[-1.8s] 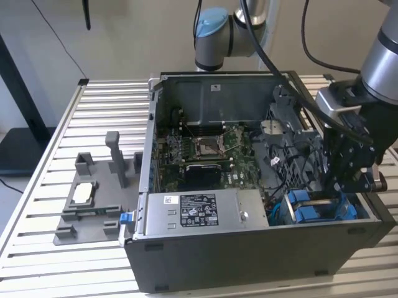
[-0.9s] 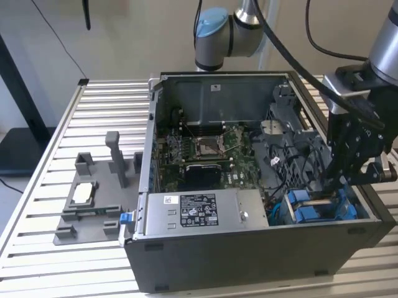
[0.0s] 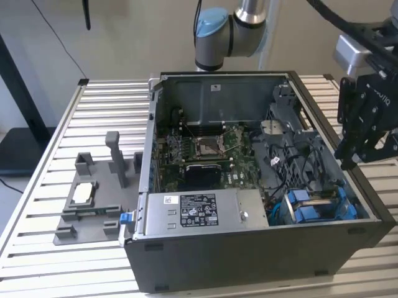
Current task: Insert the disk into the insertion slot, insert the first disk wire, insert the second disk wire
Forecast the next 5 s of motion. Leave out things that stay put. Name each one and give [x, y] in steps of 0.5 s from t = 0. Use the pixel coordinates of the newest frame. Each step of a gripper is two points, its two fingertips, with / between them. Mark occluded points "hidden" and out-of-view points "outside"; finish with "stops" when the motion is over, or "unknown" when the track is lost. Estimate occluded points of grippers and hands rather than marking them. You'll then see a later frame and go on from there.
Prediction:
black two-finger gripper: [348, 167]/[340, 156] [349, 165]/[341, 153] [350, 162]/[343, 151] [347, 158]/[340, 148] [343, 155]/[336, 144] [340, 152]/[333, 141] [336, 150]/[329, 139] [330, 148]/[323, 138] [325, 147]/[319, 137] [321, 147]/[314, 137] [318, 147]/[312, 137]

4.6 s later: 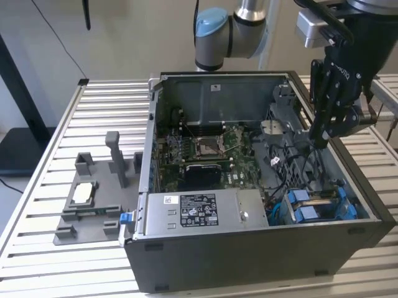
black two-finger gripper: [320, 147]/[313, 137] [318, 147]/[312, 137] [315, 147]/[310, 137] [313, 148]/[307, 138] [310, 149]/[305, 139] [309, 151]/[304, 141] [308, 152]/[303, 142] [308, 153]/[303, 143] [308, 153]/[303, 143] [308, 152]/[304, 145] [307, 152]/[305, 147]

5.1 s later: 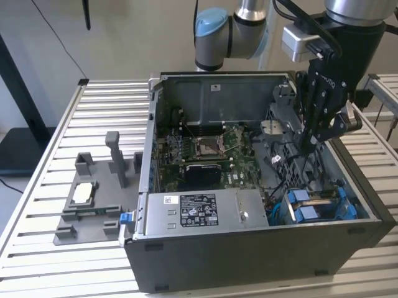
black disk wire connector: [303, 148] [303, 150] [305, 153] [306, 159] [308, 164] [310, 169] [311, 174] [313, 178] [316, 181] [318, 183] [319, 183]
black two-finger gripper: [307, 151]/[305, 148] [307, 153]/[305, 149] [308, 157]/[306, 153] [309, 162]/[308, 159] [311, 167]/[309, 164] [313, 173]/[311, 169] [314, 177]/[312, 174] [316, 182]/[314, 178] [319, 185]/[317, 181] [321, 187]/[319, 183] [321, 187]/[320, 183]

